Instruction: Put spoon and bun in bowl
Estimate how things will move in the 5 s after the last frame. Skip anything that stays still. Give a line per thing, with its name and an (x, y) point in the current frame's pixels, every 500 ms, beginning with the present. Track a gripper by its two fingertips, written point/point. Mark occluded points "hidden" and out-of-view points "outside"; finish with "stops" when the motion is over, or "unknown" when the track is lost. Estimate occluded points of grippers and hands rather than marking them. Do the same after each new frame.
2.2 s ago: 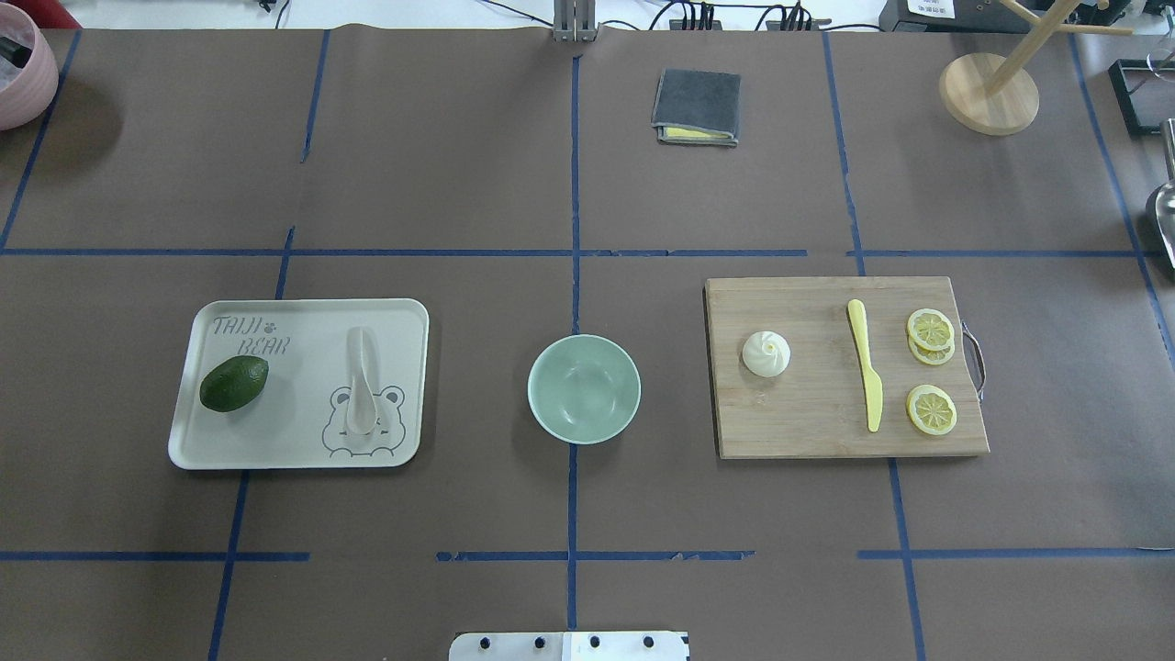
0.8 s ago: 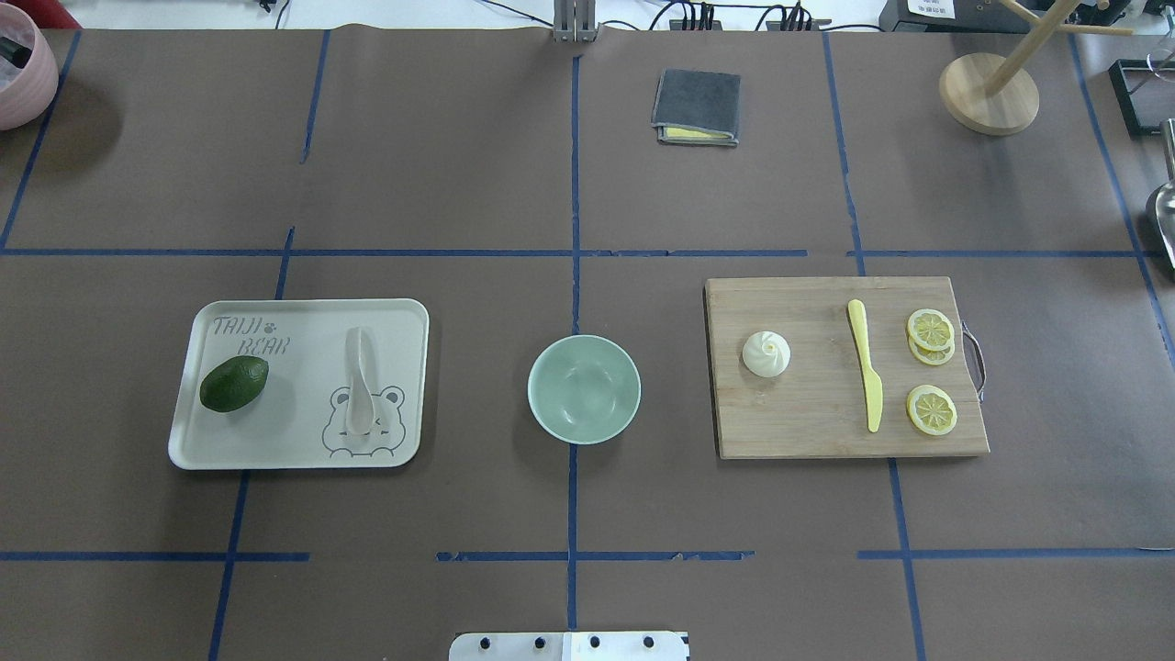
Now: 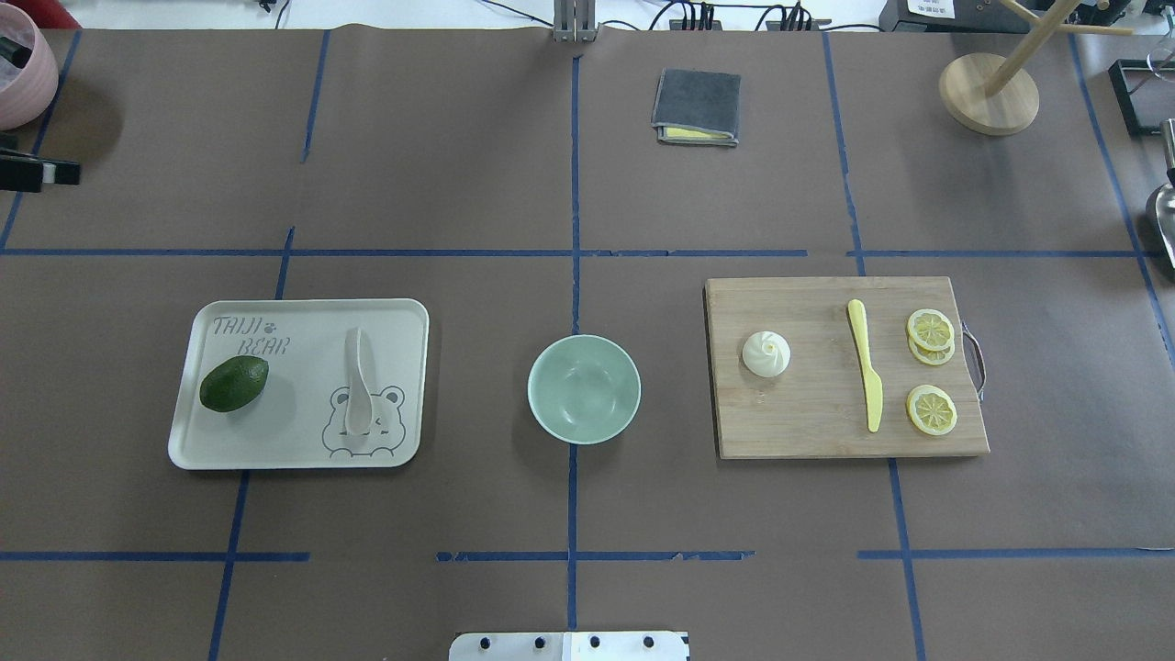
white ceramic spoon: (362, 384) (362, 384) (362, 384) (362, 384) (362, 384) (362, 384) (362, 384) (382, 370) (459, 344) (538, 351) (565, 367)
robot's left gripper: (21, 149)/(78, 175) (197, 213)/(266, 226) (298, 298)/(370, 297) (323, 337)/(386, 327) (329, 352)/(386, 343) (336, 362)/(387, 355) (356, 362)/(377, 359) (373, 354)/(385, 351) (444, 317)/(455, 311) (527, 320)/(537, 313) (547, 344)/(561, 335)

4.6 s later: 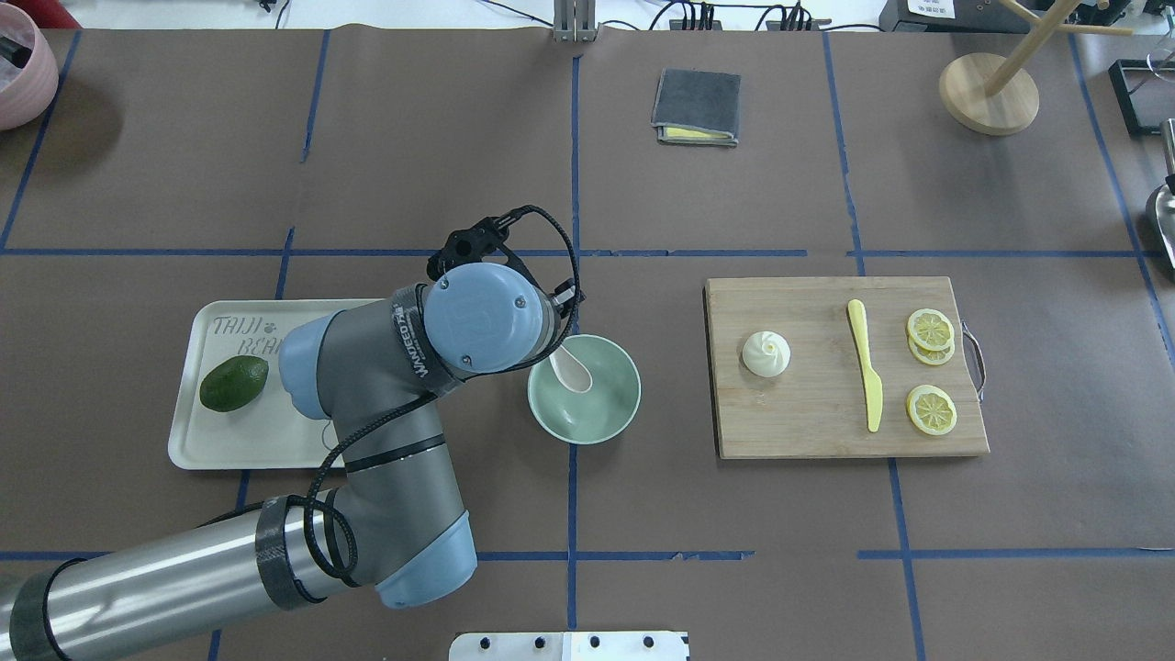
white ceramic spoon: (558, 353) (568, 371) stops
robot's left gripper: (539, 328)/(548, 322) (540, 348)/(567, 332) (464, 340)/(537, 328) (254, 210)/(325, 238) outside outside outside stops
robot's right gripper: outside outside (1141, 181)/outside (1047, 177)/(1105, 148) (844, 188)/(911, 172) (728, 277)/(800, 259) (741, 344)/(790, 330) (757, 362)/(803, 348) (761, 367)/(778, 361) (702, 349)/(710, 347) (582, 374)/(594, 372)

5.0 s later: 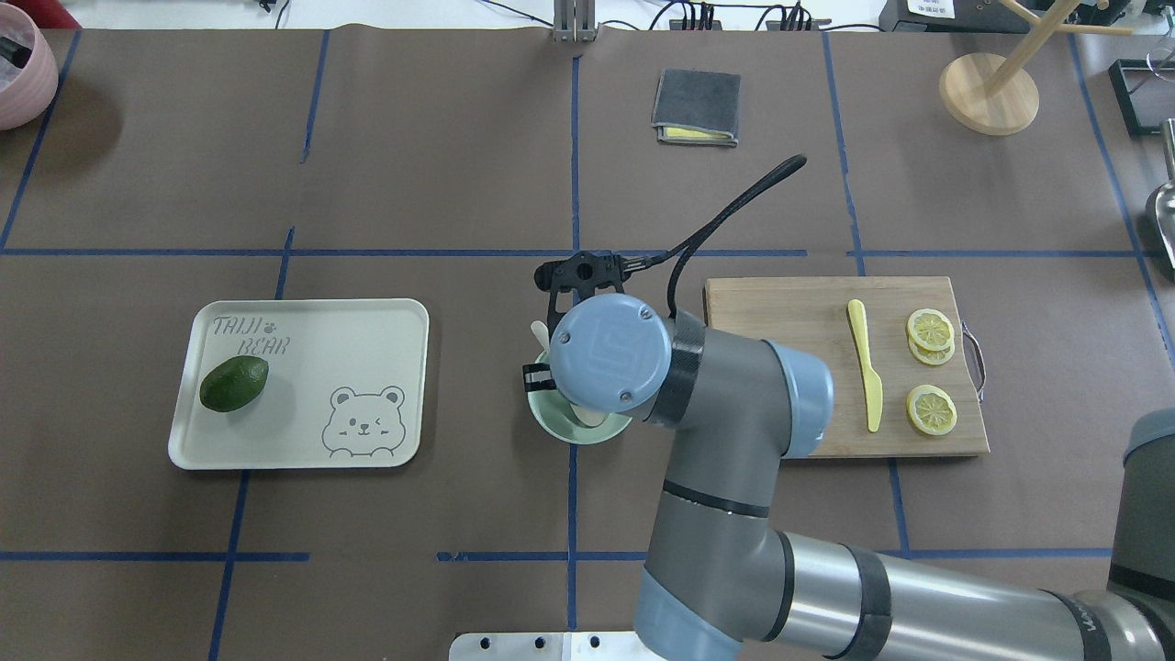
robot's right gripper: (579, 377)/(592, 375) (555, 388)/(615, 377) (646, 262)/(718, 244) (911, 126)/(977, 95) (1135, 145)/outside outside outside stops

